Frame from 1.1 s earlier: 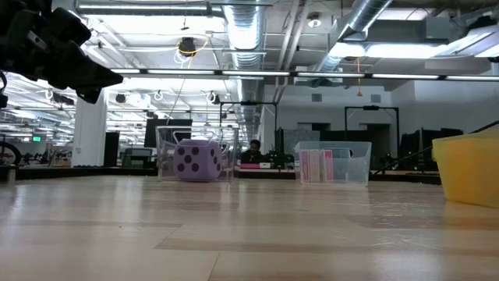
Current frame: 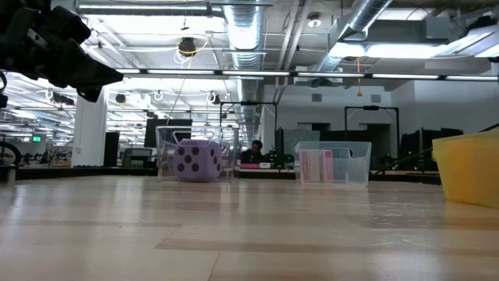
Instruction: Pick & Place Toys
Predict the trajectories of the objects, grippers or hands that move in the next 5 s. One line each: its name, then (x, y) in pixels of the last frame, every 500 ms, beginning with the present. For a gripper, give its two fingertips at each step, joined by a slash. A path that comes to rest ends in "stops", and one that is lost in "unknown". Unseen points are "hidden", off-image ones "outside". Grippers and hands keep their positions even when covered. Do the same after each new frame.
robot's right gripper: outside outside (486, 17)/(469, 34) (384, 29)/(383, 29) (376, 46)/(376, 46) (393, 59)/(393, 59) (396, 65)/(396, 65) stops

